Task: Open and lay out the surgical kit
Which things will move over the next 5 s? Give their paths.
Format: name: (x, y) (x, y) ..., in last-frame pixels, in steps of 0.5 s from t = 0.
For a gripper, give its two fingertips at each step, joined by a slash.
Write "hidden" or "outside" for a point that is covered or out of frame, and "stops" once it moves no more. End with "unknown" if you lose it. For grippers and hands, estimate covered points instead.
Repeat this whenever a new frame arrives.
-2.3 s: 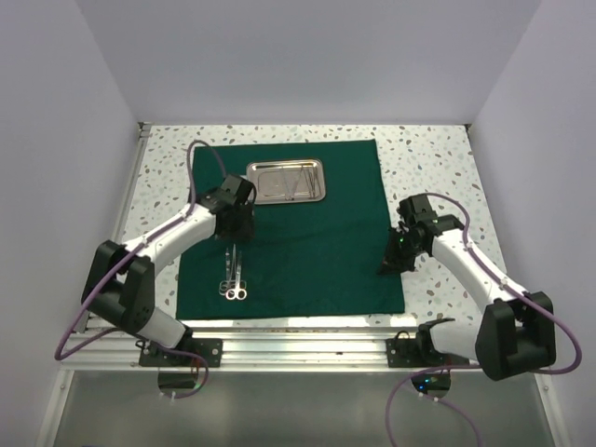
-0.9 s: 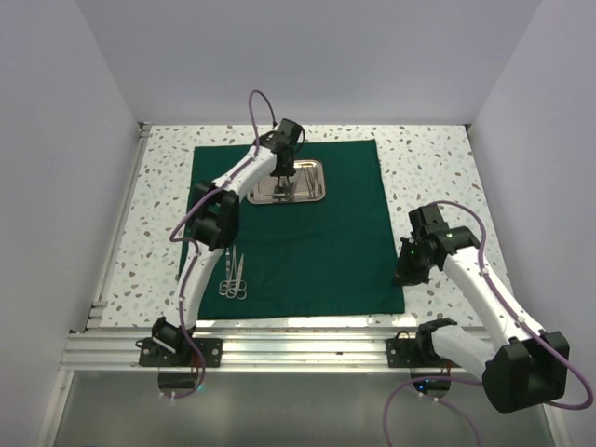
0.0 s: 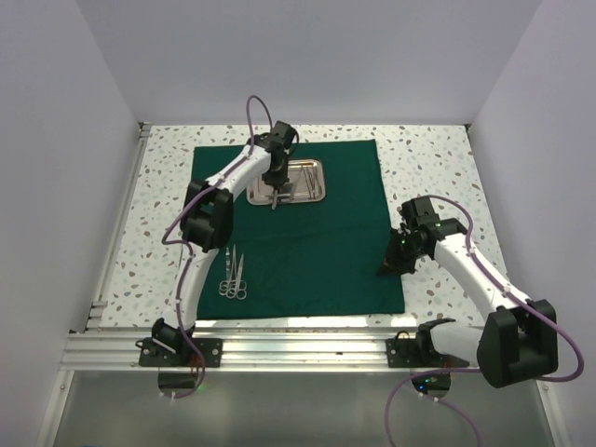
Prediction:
robot's left gripper: (275, 187)/(278, 187) (271, 190)/(273, 190) (256, 175)/(270, 177) (256, 195)/(268, 196) (261, 194)/(273, 196) (264, 196)/(273, 197) (268, 194)/(272, 194) (266, 190)/(274, 191) (266, 192)/(273, 193) (268, 195)/(271, 195) (270, 179)/(273, 179)

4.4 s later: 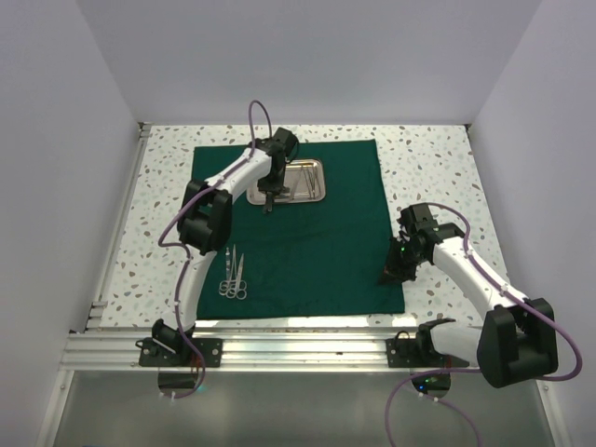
steel scalpel handle: (269, 194) (269, 194) (267, 193) (264, 193) (264, 193) (264, 193) (264, 192) (262, 182) (279, 240) (288, 264) (288, 264)
steel scalpel handle: (268, 194) (270, 189) hidden hidden hidden (278, 183) (278, 183) (278, 183) hidden (278, 183) hidden
robot's left gripper: (268, 195)/(272, 195) (270, 184)/(273, 184) (262, 195)/(264, 195) (265, 185)/(274, 186) (258, 193)/(269, 193) (260, 202)/(268, 202) (265, 201)/(265, 201) (265, 176)/(265, 176) (282, 245)/(282, 245) (280, 261)/(294, 259) (293, 184)/(306, 183)
robot's right gripper: (379, 282)/(379, 282) (379, 282)/(379, 282) (379, 282)/(379, 282) (379, 282)/(379, 282) (380, 284)/(380, 284) (382, 283)/(382, 283) (383, 283)/(383, 283) (380, 278)/(380, 278) (382, 259)/(382, 259) (385, 263)/(385, 263) (389, 258)/(389, 258)

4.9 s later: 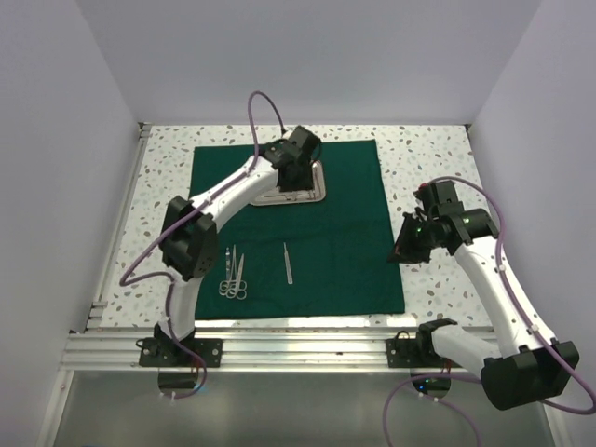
steel scalpel handle: (297, 183) (297, 183) (297, 183) hidden (297, 183) (295, 183) (277, 202) (279, 249) (286, 257) stops
robot's left gripper: (293, 190)/(306, 188) (291, 186)/(302, 187) (293, 190)/(300, 191) (290, 200)/(293, 200) (295, 196)/(295, 196) (293, 188)/(293, 188) (271, 219)/(271, 219) (278, 259)/(278, 259) (279, 263)/(295, 263) (267, 180)/(282, 178) (266, 188)/(278, 189)
robot's right gripper: (389, 259)/(389, 259) (400, 252)/(400, 252) (401, 253)/(401, 253) (400, 253)/(400, 253) (398, 250)/(398, 250) (390, 251)/(390, 251) (385, 249)/(385, 249) (379, 257)/(379, 257) (381, 260)/(381, 260) (386, 261)/(386, 261) (394, 252)/(394, 252)

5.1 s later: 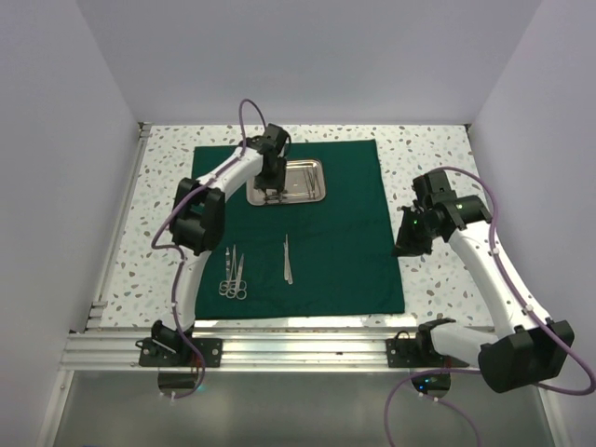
steel scalpel handle: (278, 183) (278, 183) hidden hidden (280, 183) (281, 183) (281, 180) hidden (278, 253) stops
robot's left gripper: (267, 191)/(278, 192) (272, 193)/(283, 194) (276, 198)/(285, 199) (276, 197)/(285, 197) (280, 197)/(281, 197) (282, 193)/(283, 193) (278, 190)/(280, 190) (280, 249)/(281, 249) (272, 261)/(288, 261) (275, 226)/(294, 224) (243, 229)/(262, 227)
robot's right gripper: (394, 253)/(394, 253) (394, 253)/(394, 253) (396, 252)/(396, 252) (396, 252)/(396, 252) (396, 252)/(396, 252) (395, 252)/(395, 252) (393, 252)/(393, 252) (390, 250)/(390, 250) (383, 249)/(383, 249) (349, 177)/(349, 177) (317, 166)/(317, 166)

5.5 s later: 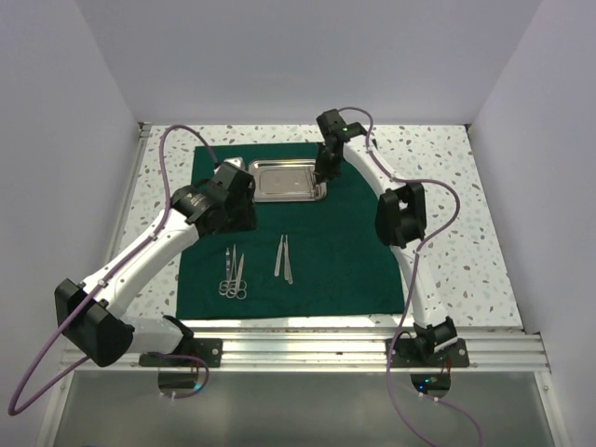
thin steel tweezers: (313, 181) (313, 181) (313, 181) (314, 182) (315, 182) (331, 174) (361, 239) (357, 251) (349, 271) stops
flat steel forceps: (308, 181) (308, 181) (308, 181) (299, 184) stops
robot's left gripper: (234, 226)/(253, 224) (231, 227)/(250, 225) (230, 227)/(248, 225) (227, 226)/(245, 224) (226, 226)/(243, 224) (230, 227)/(246, 225) (249, 214)/(264, 214) (276, 190)/(289, 189) (288, 192)/(300, 191) (295, 176)/(304, 173) (295, 182)/(307, 180)
robot's right gripper: (318, 183)/(318, 183) (316, 186)/(323, 187) (314, 186)/(321, 187) (312, 188)/(312, 188) (316, 188)/(316, 188) (330, 179)/(330, 179) (365, 252)/(365, 252) (356, 260)/(358, 260) (349, 272)/(358, 273) (356, 275)/(365, 276) (362, 274)/(371, 274)

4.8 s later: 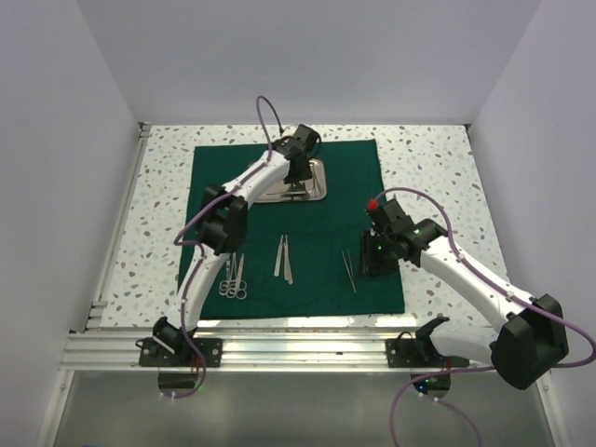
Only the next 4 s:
flat steel forceps: (297, 185) (300, 184) (298, 184) (301, 186) (306, 197) (304, 198) (324, 223) (345, 258) (355, 288)
robot's left gripper: (293, 181)/(303, 179) (301, 182)/(301, 182) (299, 185)/(299, 185) (305, 178)/(305, 178) (307, 195)/(307, 195) (305, 192)/(305, 192) (283, 187)/(303, 181) (250, 173)/(270, 165) (255, 170)/(273, 163)
robot's right gripper: (360, 274)/(369, 274) (362, 274)/(371, 273) (348, 250)/(365, 249) (313, 211)/(331, 214) (303, 199)/(319, 204) (298, 206)/(304, 208) (309, 225)/(311, 226) (353, 287)/(355, 287) (349, 286)/(368, 289)

